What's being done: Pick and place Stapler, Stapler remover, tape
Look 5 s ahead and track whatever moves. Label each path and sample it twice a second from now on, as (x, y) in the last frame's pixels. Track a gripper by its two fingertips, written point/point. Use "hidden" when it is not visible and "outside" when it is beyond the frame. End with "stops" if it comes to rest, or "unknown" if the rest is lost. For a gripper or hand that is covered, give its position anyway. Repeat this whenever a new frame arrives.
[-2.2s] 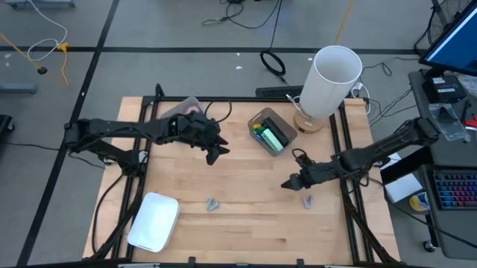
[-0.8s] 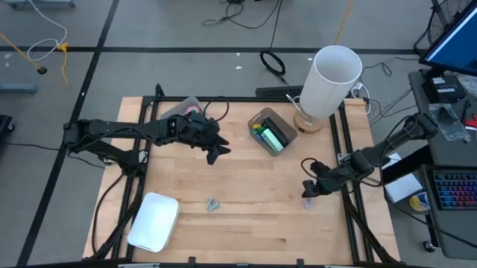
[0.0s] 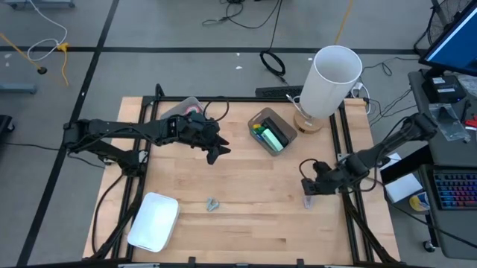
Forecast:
purple staple remover: (308, 202) (308, 202) (308, 202) (308, 202) hidden hidden hidden (254, 160) stops
robot's left gripper: (229, 144)/(231, 150) (229, 144)/(231, 150) (229, 144)/(231, 150) (229, 144)/(231, 150) (229, 145)/(231, 151) (235, 151)/(235, 157) (237, 158)/(236, 164) (247, 164)/(247, 168) (249, 162)/(249, 165) (251, 162)/(253, 164) (256, 165)/(257, 167)
robot's right gripper: (306, 194)/(316, 194) (308, 199)/(318, 199) (310, 198)/(317, 198) (313, 198)/(316, 198) (310, 197)/(311, 197) (276, 172)/(276, 172) (261, 154)/(261, 154) (253, 157)/(253, 157) stops

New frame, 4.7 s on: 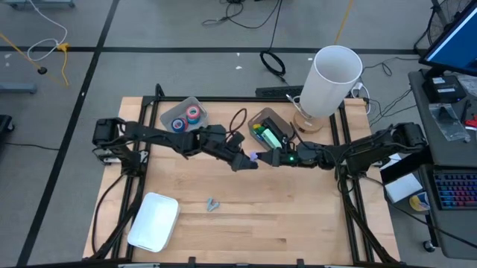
purple staple remover: (253, 157) (253, 157) (253, 157) (251, 160) (251, 162) (251, 161) (252, 160) (253, 160) (245, 162) (238, 165) (222, 173)
robot's left gripper: (257, 164)/(258, 167) (256, 165)/(256, 166) (255, 166)/(256, 167) (254, 169)/(254, 170) (253, 169)/(254, 170) (254, 166)/(255, 167) (255, 163)/(255, 165) (255, 162)/(256, 163) (255, 152)/(256, 153) (247, 171)/(246, 172) (229, 179)/(228, 180)
robot's right gripper: (253, 154)/(254, 154) (253, 156)/(254, 156) (253, 156)/(254, 156) (253, 157)/(254, 157) (253, 163)/(254, 163) (253, 164)/(254, 164) (253, 168)/(254, 168) (254, 171)/(255, 172) (259, 184)/(259, 185) (260, 188)/(260, 187) (260, 188)/(260, 187)

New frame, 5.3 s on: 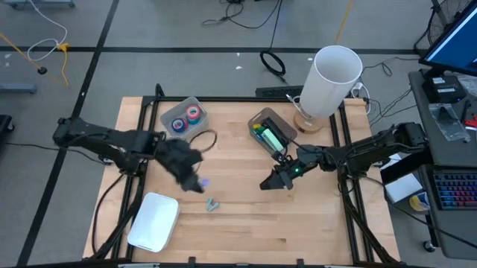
purple staple remover: (203, 183) hidden hidden hidden hidden hidden (170, 208) stops
robot's left gripper: (205, 190)/(206, 192) (155, 203)/(158, 204) (150, 217)/(154, 218) (150, 218)/(155, 219) (149, 215)/(155, 217) (148, 214)/(158, 216) (188, 199)/(195, 201) (201, 198)/(209, 201) (204, 202)/(212, 205) (209, 199)/(213, 201) (212, 200)/(212, 200)

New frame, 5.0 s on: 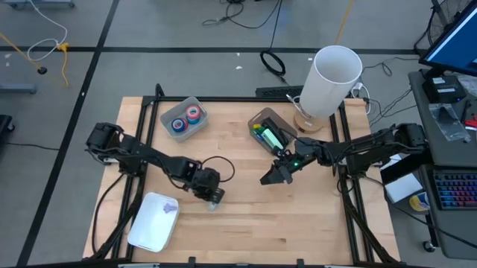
gray-blue staple remover: (212, 205) hidden hidden hidden hidden hidden (162, 225) stops
robot's left gripper: (212, 200)/(212, 200) (186, 197)/(186, 197) (148, 214)/(148, 214) (151, 217)/(152, 218) (154, 221)/(156, 221) (153, 222)/(158, 222) (158, 216)/(167, 217) (181, 161)/(185, 166) (171, 134)/(174, 140) (162, 128)/(165, 134) (181, 146)/(183, 152)
robot's right gripper: (261, 183)/(260, 182) (261, 183)/(260, 182) (261, 183)/(260, 182) (261, 183)/(260, 181) (261, 183)/(260, 181) (261, 183)/(260, 181) (261, 183)/(260, 182) (260, 178)/(258, 175) (276, 157)/(275, 152) (297, 150)/(297, 145) (301, 151)/(301, 146)

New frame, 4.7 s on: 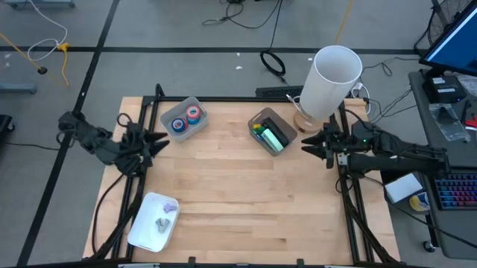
robot's left gripper: (168, 134)/(171, 140) (183, 142)/(185, 148) (175, 134)/(177, 140) (178, 137)/(180, 143) (178, 139)/(181, 145) stops

